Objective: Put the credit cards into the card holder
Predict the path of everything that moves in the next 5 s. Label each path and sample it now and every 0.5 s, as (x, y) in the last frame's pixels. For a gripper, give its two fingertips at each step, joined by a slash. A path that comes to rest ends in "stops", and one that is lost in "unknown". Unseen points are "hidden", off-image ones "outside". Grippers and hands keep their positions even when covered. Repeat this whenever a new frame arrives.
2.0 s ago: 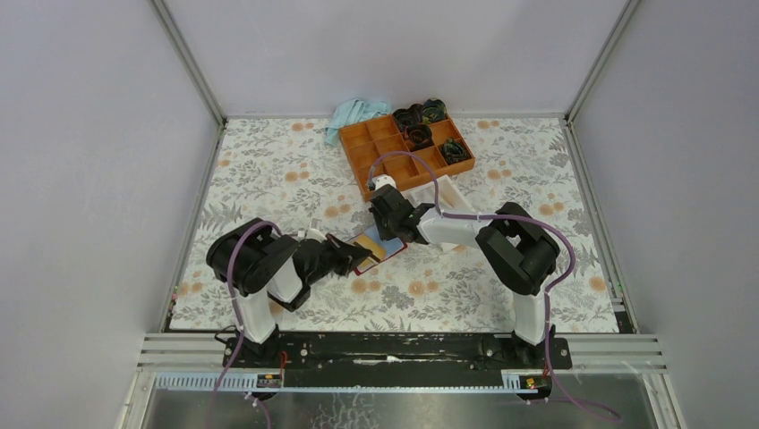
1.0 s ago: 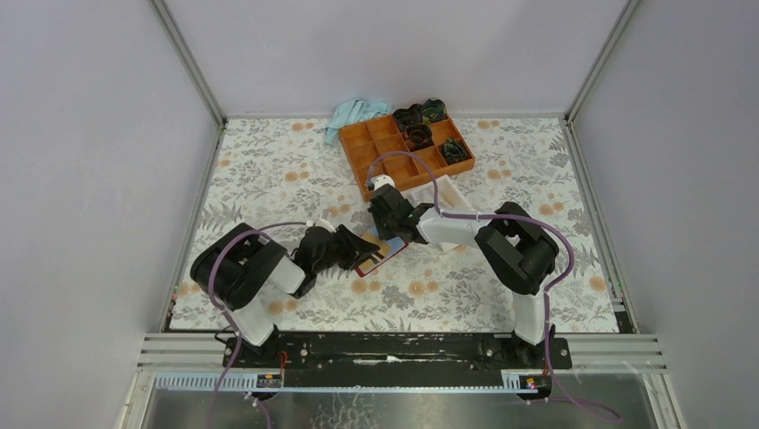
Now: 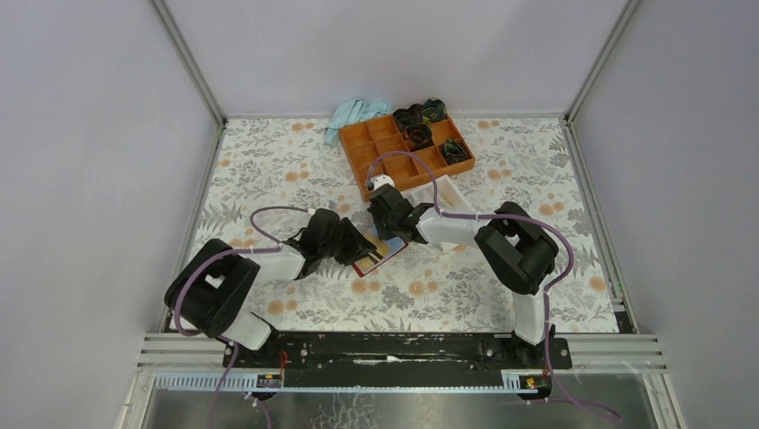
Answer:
robot's right gripper: (381, 231)/(381, 231) (381, 231)/(381, 231) (381, 231)/(381, 230) (382, 230)/(383, 230) (384, 226)/(385, 226) (379, 228)/(380, 228) (376, 230)/(381, 228) (382, 233)/(388, 230) (387, 228)/(392, 226) (389, 215)/(391, 215) (392, 221)/(393, 220)

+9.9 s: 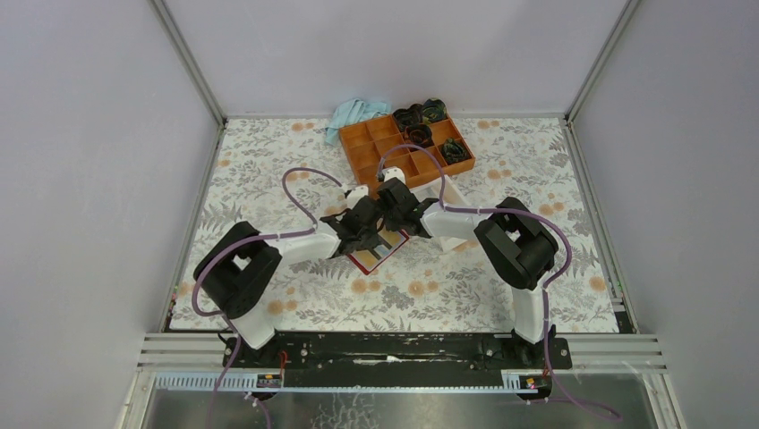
red card holder: (378, 245) (378, 245) (369, 248) (366, 249) (366, 249) (366, 250) (362, 251) stops
gold credit card with black stripe: (389, 237) (389, 237) (381, 242) (378, 244) (378, 244) (378, 244) (374, 245) (372, 245) (370, 244) hidden hidden
robot's left gripper: (373, 240)/(373, 240) (368, 239)/(368, 239) (362, 235)/(362, 235) (354, 225)/(354, 225) (341, 250)/(341, 250) (343, 256)/(343, 256) stops
robot's right gripper: (390, 221)/(391, 221) (389, 222)/(391, 221) (387, 227)/(392, 226) (389, 230)/(398, 227) (383, 229)/(394, 226) (379, 242)/(389, 239) (375, 245)/(384, 242) (377, 247)/(382, 246) (373, 245)/(377, 244) (365, 246)/(368, 245) (355, 248)/(361, 246)

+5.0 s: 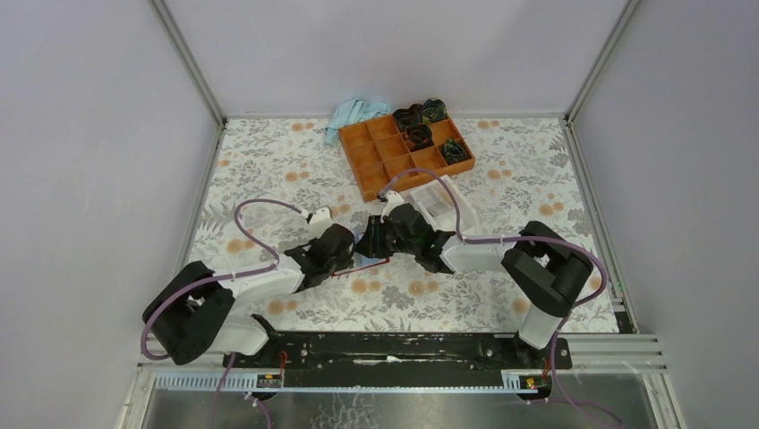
robot's left gripper: (345, 255)/(345, 255) (344, 257)/(344, 257) (339, 259)/(339, 259) (328, 258)/(328, 258) (333, 254)/(333, 254) stops
robot's right gripper: (355, 248)/(360, 247) (348, 248)/(353, 248) (346, 254)/(350, 254) (349, 255)/(353, 255) (350, 251)/(353, 252) (360, 248)/(365, 248) (364, 219)/(375, 217) (401, 195)/(421, 194) (423, 188)/(446, 187) (428, 192)/(448, 192) (430, 192)/(440, 192)

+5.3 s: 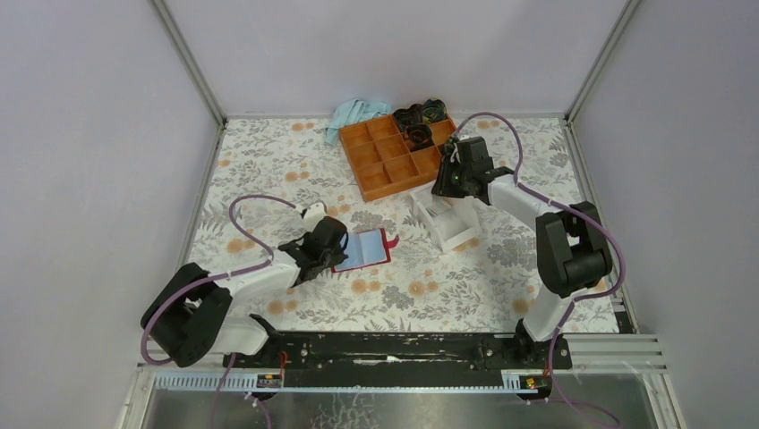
robot's right gripper: (433, 191)/(440, 192) (437, 192)/(442, 192) (432, 191)/(448, 192) (428, 195)/(443, 196) (434, 192)/(439, 193) (434, 193)/(439, 194) (432, 194)/(438, 194) (431, 193)/(436, 194) (432, 192)/(437, 192) (443, 195)/(445, 195) (452, 193)/(452, 193)

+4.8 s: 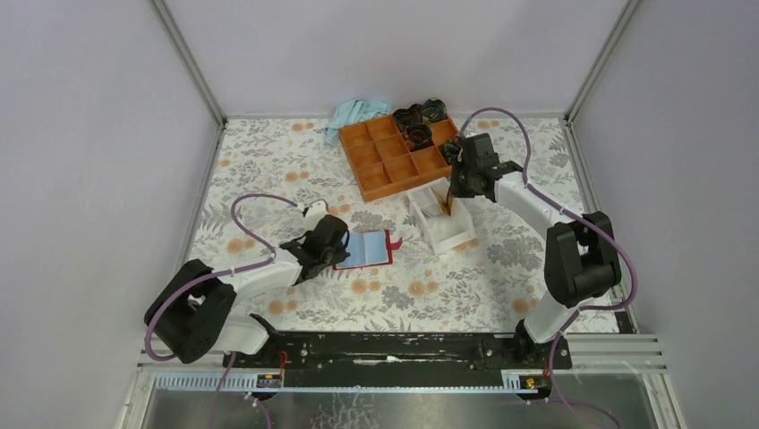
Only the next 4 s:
gold credit card with black stripe: (448, 201) (452, 196) (455, 188) (444, 178) (404, 199) (396, 187) (396, 194) (389, 197) (384, 199)
robot's left gripper: (342, 249)/(342, 249) (342, 249)/(342, 249) (341, 244)/(345, 243) (344, 222)/(354, 217) (359, 217)/(368, 211) (369, 220)/(377, 216) (374, 206)/(380, 204) (377, 205)/(384, 203) (378, 202)/(383, 201)
robot's right gripper: (450, 193)/(450, 193) (453, 191)/(453, 191) (461, 176)/(461, 176) (452, 165)/(452, 165) (414, 196)/(414, 196) (410, 187)/(410, 187) (414, 194)/(414, 194) (409, 198)/(409, 198) (399, 202)/(399, 202)

